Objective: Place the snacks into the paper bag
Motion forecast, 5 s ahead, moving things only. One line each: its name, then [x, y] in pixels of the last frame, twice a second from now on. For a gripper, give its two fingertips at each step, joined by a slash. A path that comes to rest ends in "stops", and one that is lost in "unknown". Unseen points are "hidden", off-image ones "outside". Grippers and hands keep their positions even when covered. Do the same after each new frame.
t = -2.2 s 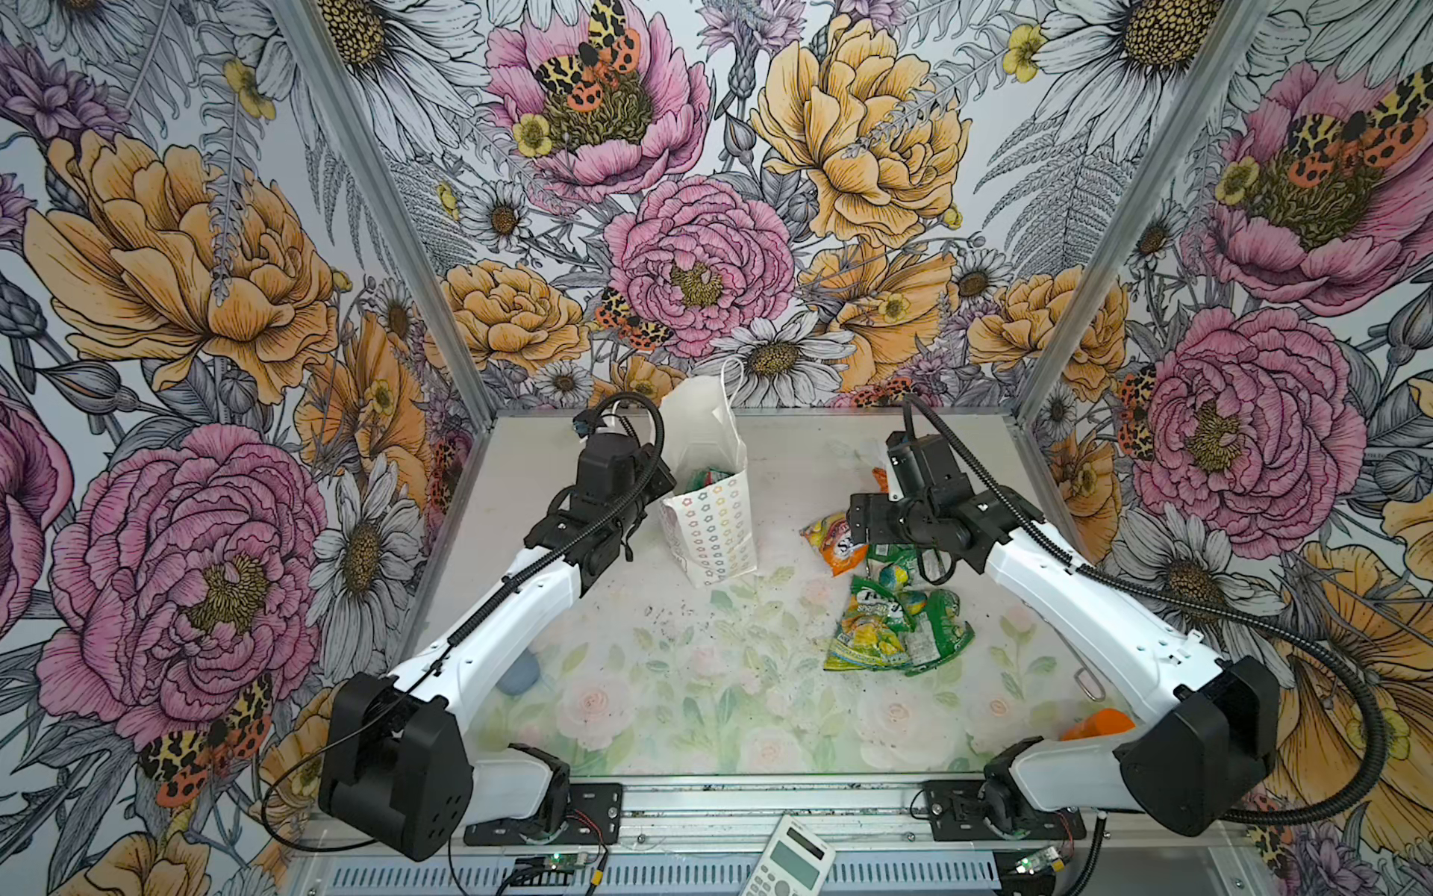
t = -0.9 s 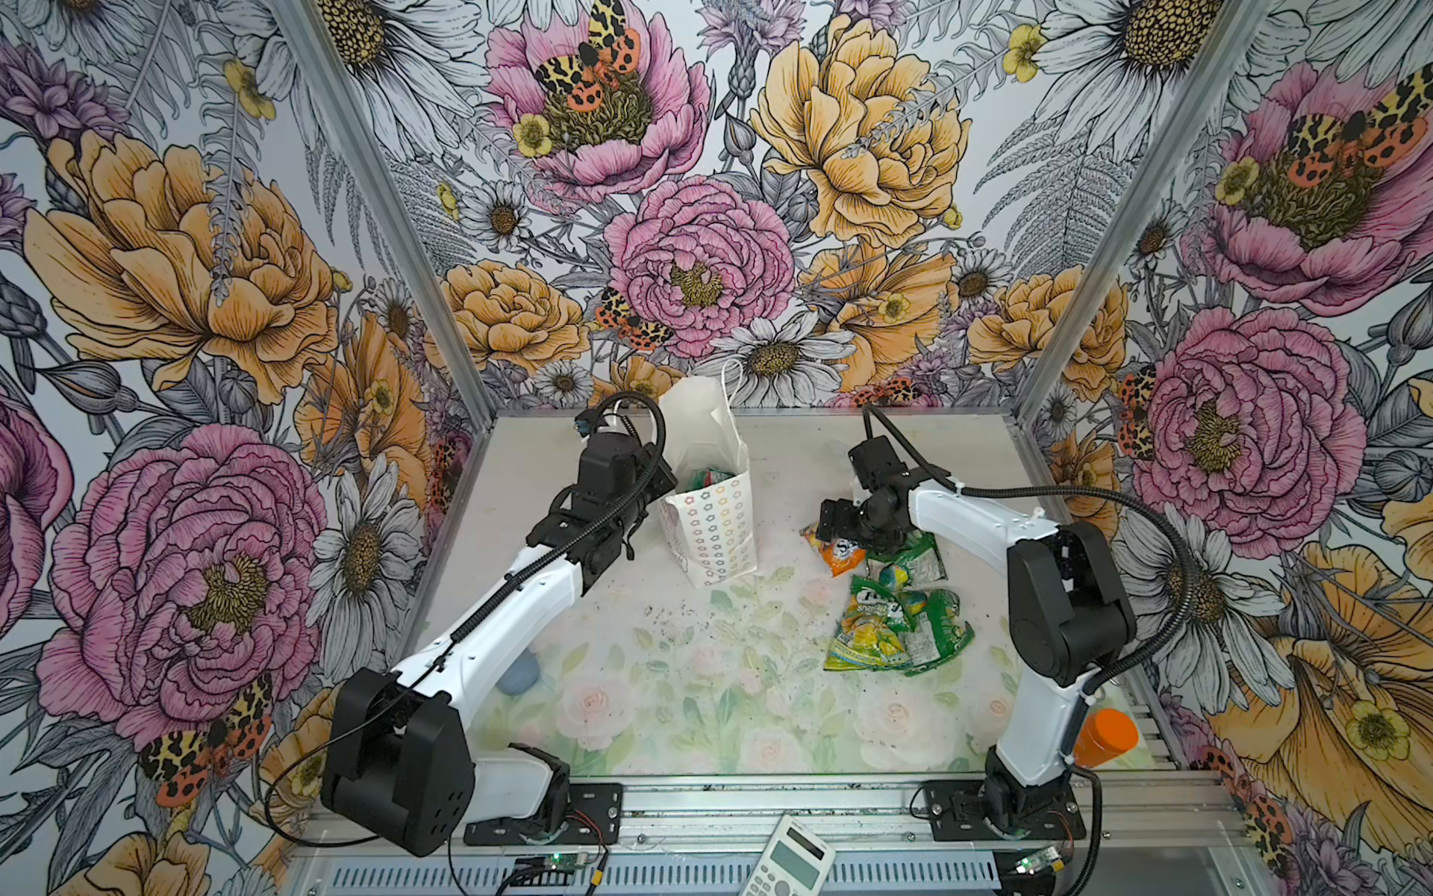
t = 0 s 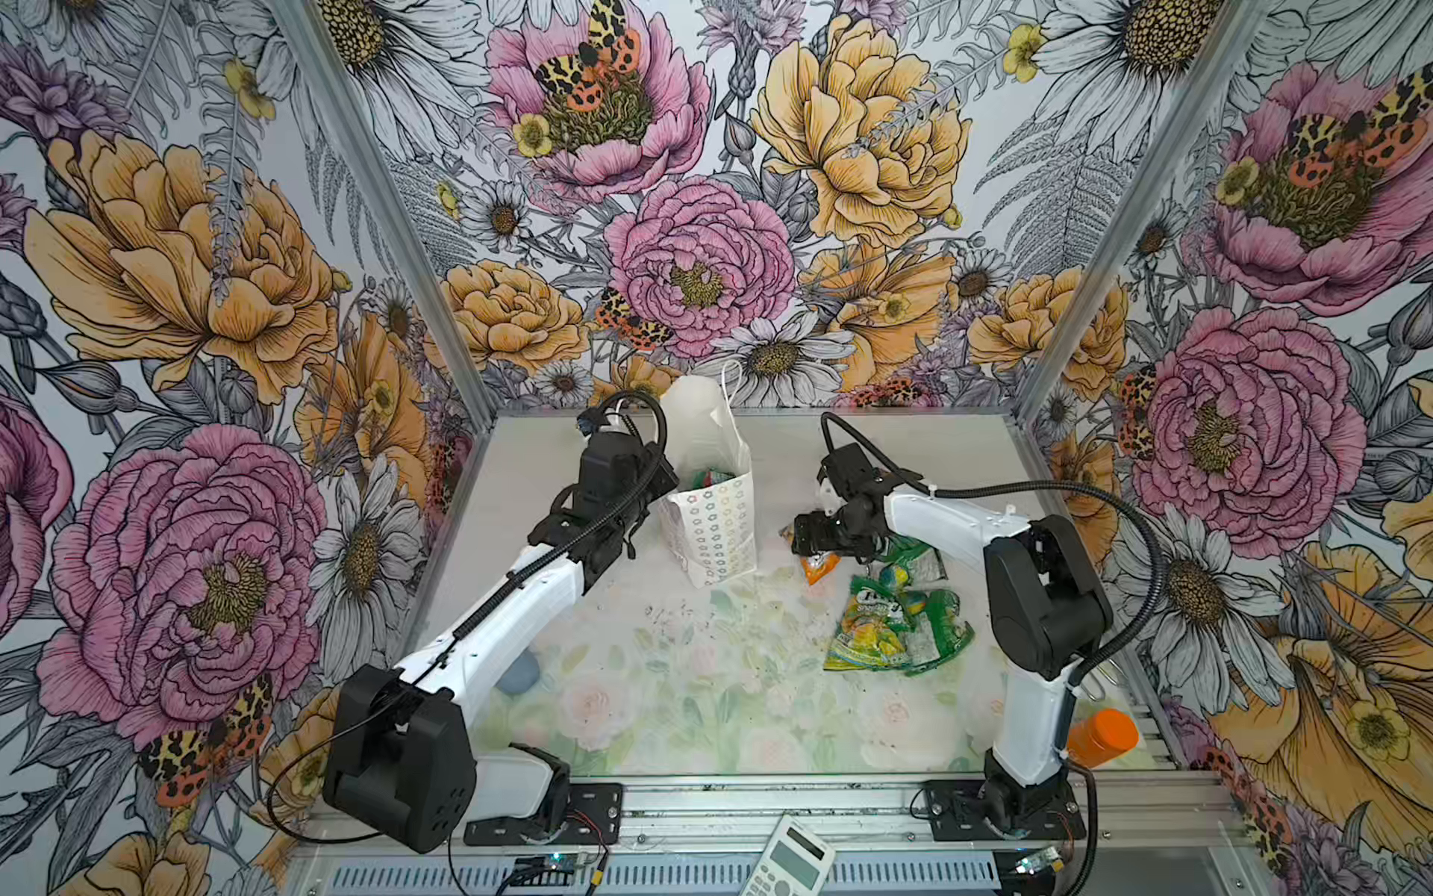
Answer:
orange and yellow snack packet: [815, 551] [814, 548] [813, 543] [815, 532] [819, 493] [795, 438] [761, 390] [721, 383] [712, 394] [707, 419] [704, 430]
robot's right gripper: [794, 550]/[837, 550] [800, 552]/[839, 548] [807, 551]/[832, 548] [812, 543]/[830, 540] [818, 503]/[835, 501] [811, 427]/[826, 424] [759, 397]/[773, 391] [718, 394]/[731, 389] [709, 405]/[723, 401] [696, 424]/[711, 417] [690, 430]/[705, 421]

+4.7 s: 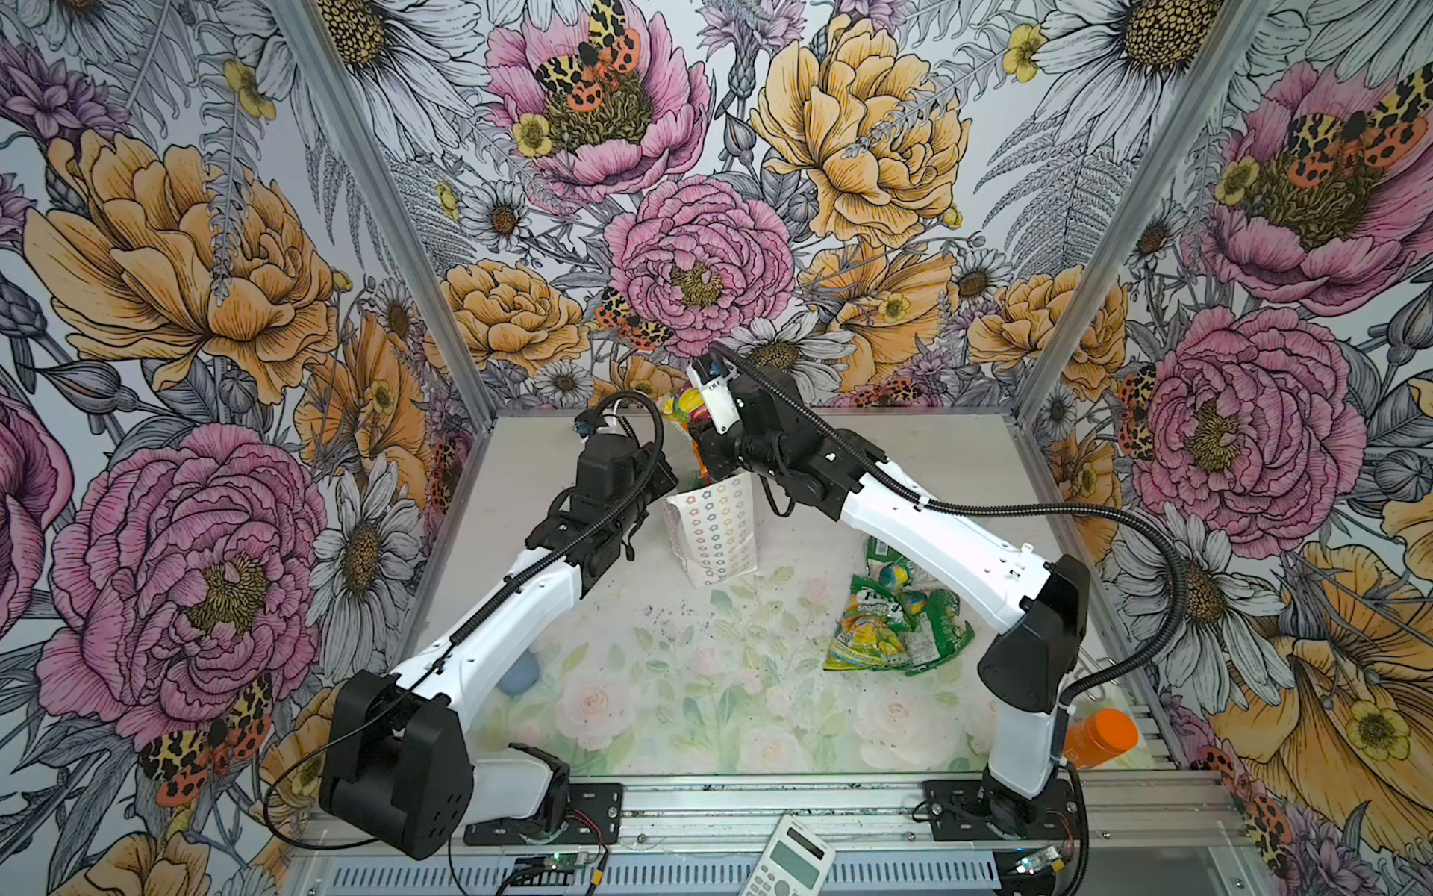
robot's right gripper: [693, 428]/[708, 420] [691, 431]/[706, 421] [693, 425]/[708, 416] [700, 435]/[714, 424] [711, 451]/[724, 440] [715, 450]/[728, 437] [709, 452]/[721, 440] [701, 436]/[714, 424] [711, 448]/[723, 437] [713, 461]/[731, 443] [709, 464]/[735, 438]

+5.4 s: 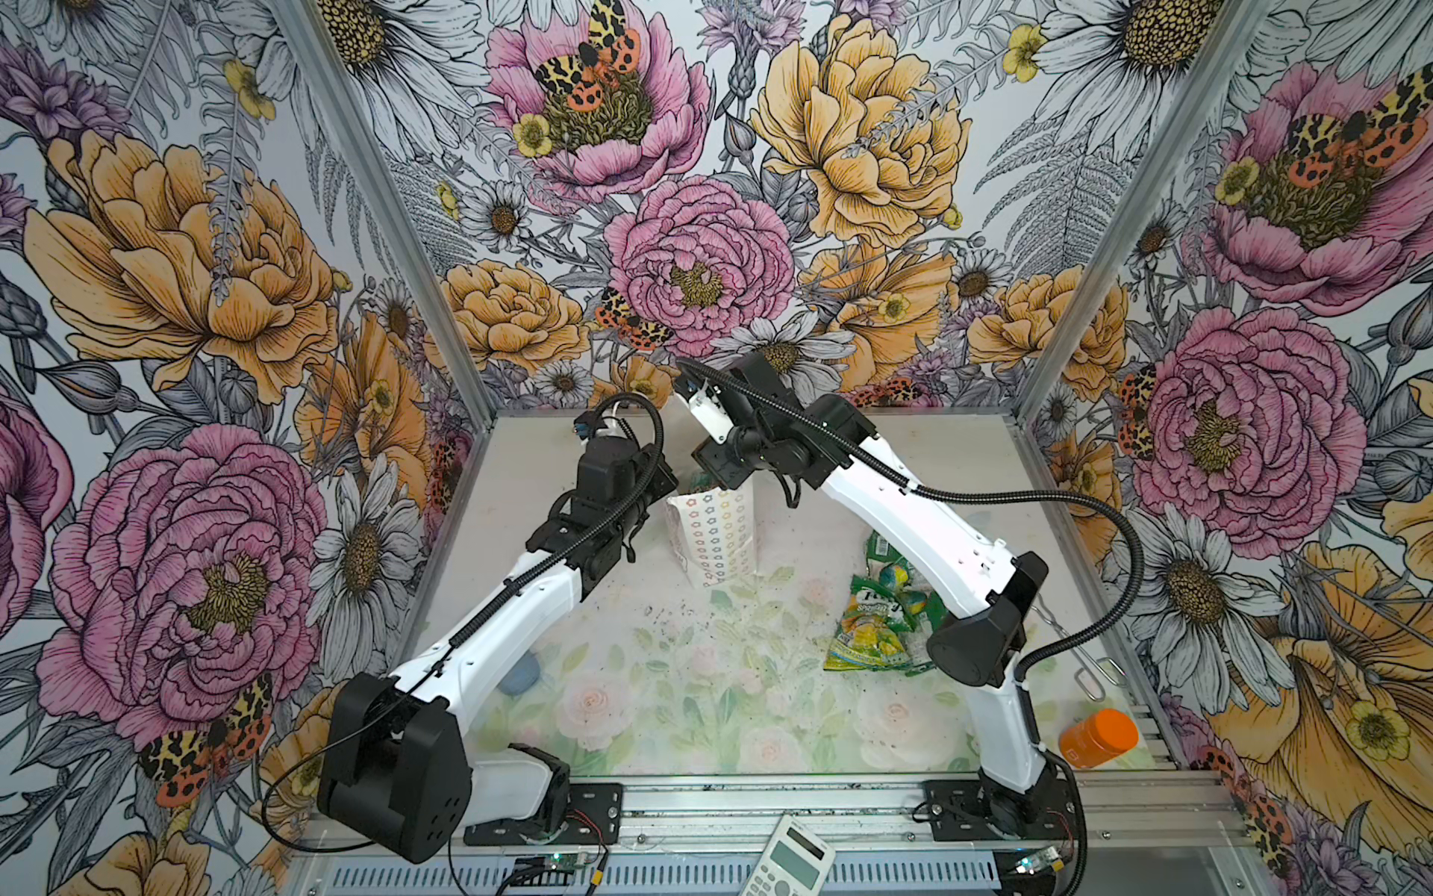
yellow and green snack packet: [871, 627] [871, 627] [871, 627] [871, 627] [869, 619] [856, 576] stops
green and white snack packet: [934, 629] [934, 629] [934, 629] [934, 629] [934, 629] [934, 629] [934, 629] [925, 626] [908, 613] [902, 600] [902, 600]
orange snack packet: hidden hidden [898, 497] [898, 497] [901, 494] [917, 476] stops
robot's right gripper: [703, 459]/[732, 430] [743, 481]/[775, 448] [829, 549]/[875, 520] [868, 639]/[917, 627] [857, 646]/[904, 640] [838, 570]/[880, 568] [890, 576]/[943, 575] [911, 628]/[966, 637] [873, 597]/[918, 612] [886, 584]/[940, 605] [887, 598]/[941, 617]

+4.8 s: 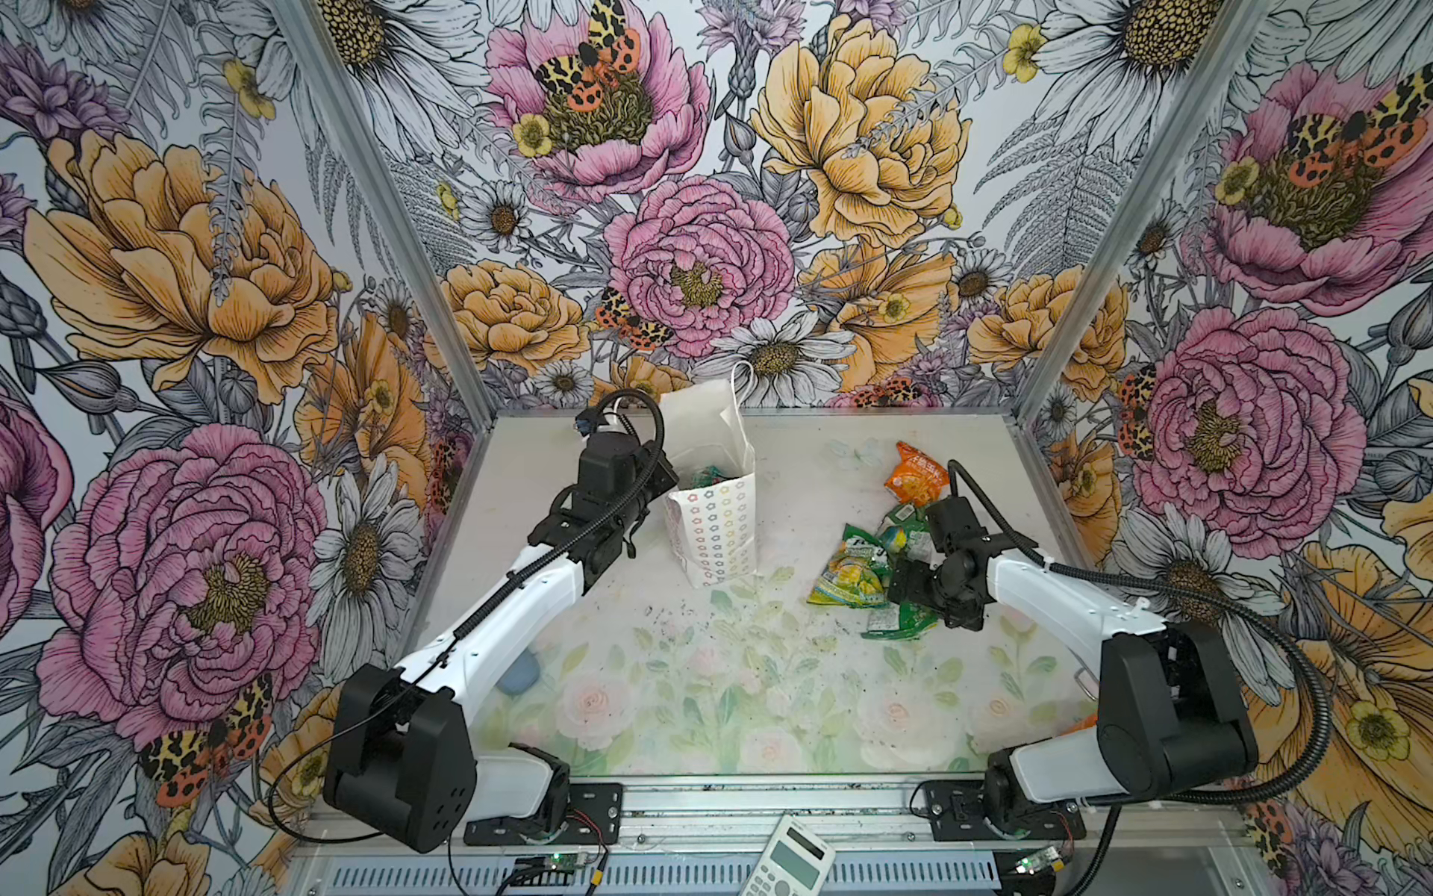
green and white snack packet: [902, 600] [900, 598] [900, 596] [911, 592] [907, 505] [876, 430] [805, 388] [743, 378] [706, 388] [694, 401] [698, 417]
robot's right gripper: [891, 596]/[947, 616] [882, 592]/[930, 608] [891, 595]/[916, 603] [907, 595]/[926, 599] [909, 502]/[927, 504] [870, 413]/[887, 410] [794, 372]/[811, 363] [730, 358]/[745, 347] [688, 377]/[702, 365] [678, 384]/[691, 372] [681, 409]/[693, 397]

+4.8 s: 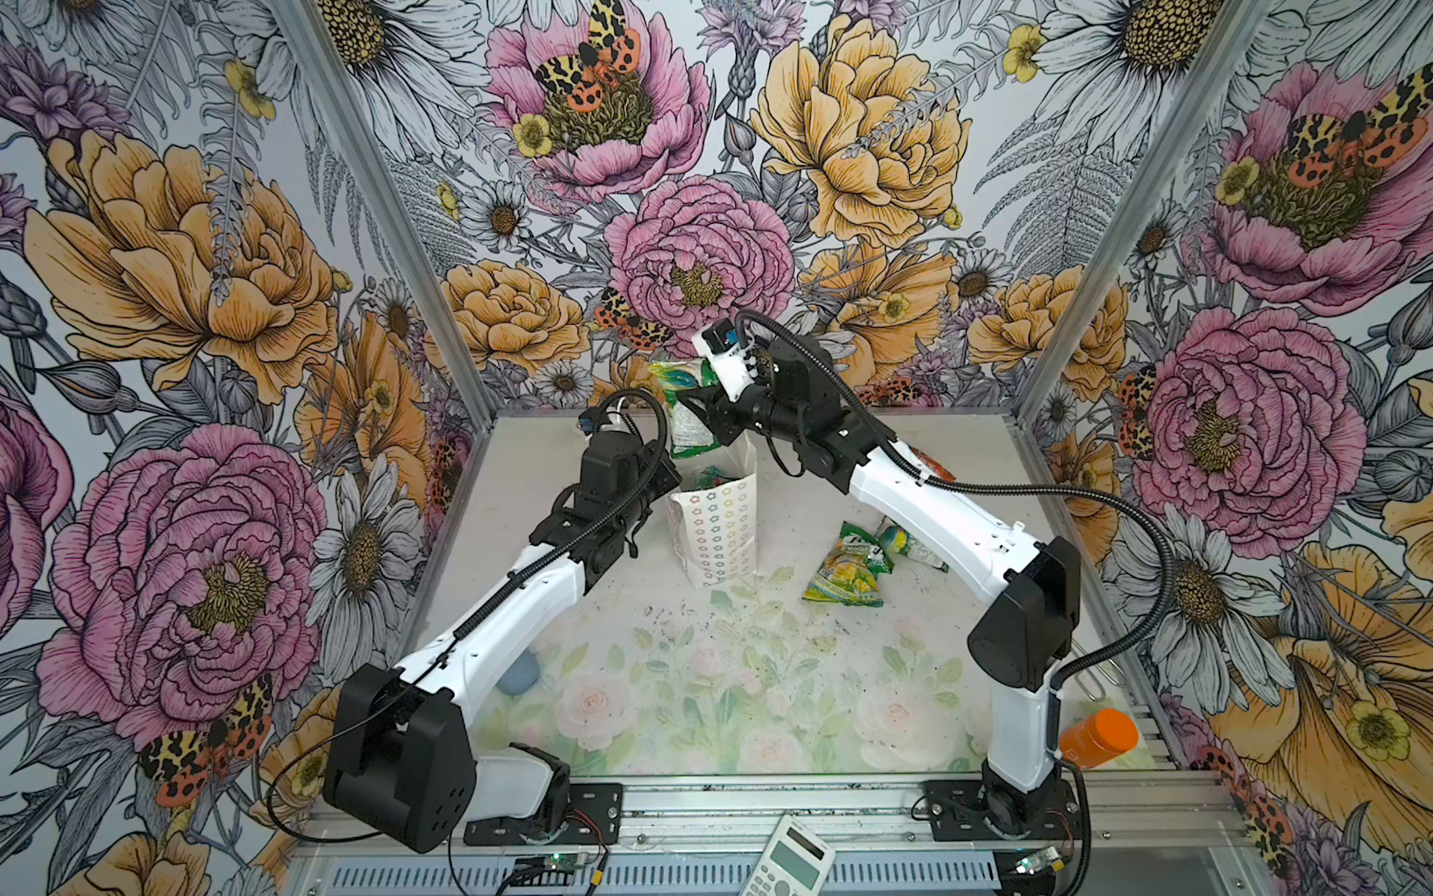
green and white snack packet: [694, 408] [703, 430] [708, 446] [709, 453] stops
robot's right gripper: [678, 394]/[691, 383] [687, 422]/[699, 411] [699, 429]/[711, 417] [704, 440]/[716, 428] [701, 447]/[712, 434] [699, 454]/[710, 441] [695, 452]/[711, 435] [693, 454]/[715, 430] [695, 447]/[719, 421] [712, 437]/[739, 407] [757, 440]/[797, 406]

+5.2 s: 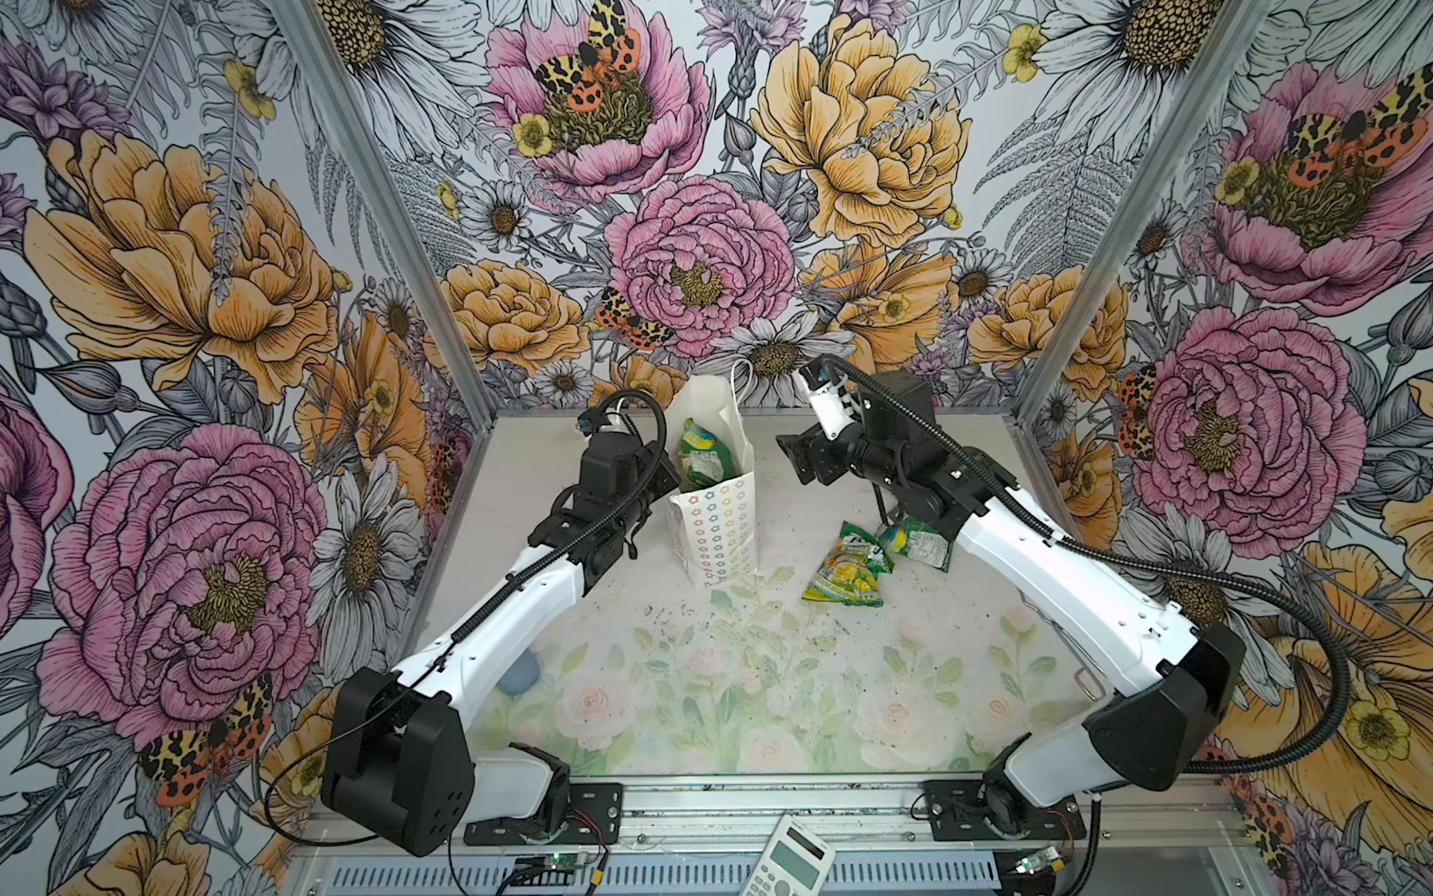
yellow and green snack packet: [849, 567] [849, 567] [849, 567] [849, 567] [849, 567] [849, 567] [849, 567] [849, 567] [848, 566] [847, 560] [848, 536]
robot's right gripper: [781, 439]/[828, 407] [830, 438]/[892, 424] [858, 438]/[921, 447] [848, 462]/[905, 482] [835, 499]/[889, 522] [839, 548]/[894, 569] [839, 561]/[894, 581] [830, 565]/[883, 585] [827, 567]/[876, 584] [835, 566]/[868, 574] [845, 545]/[868, 547]

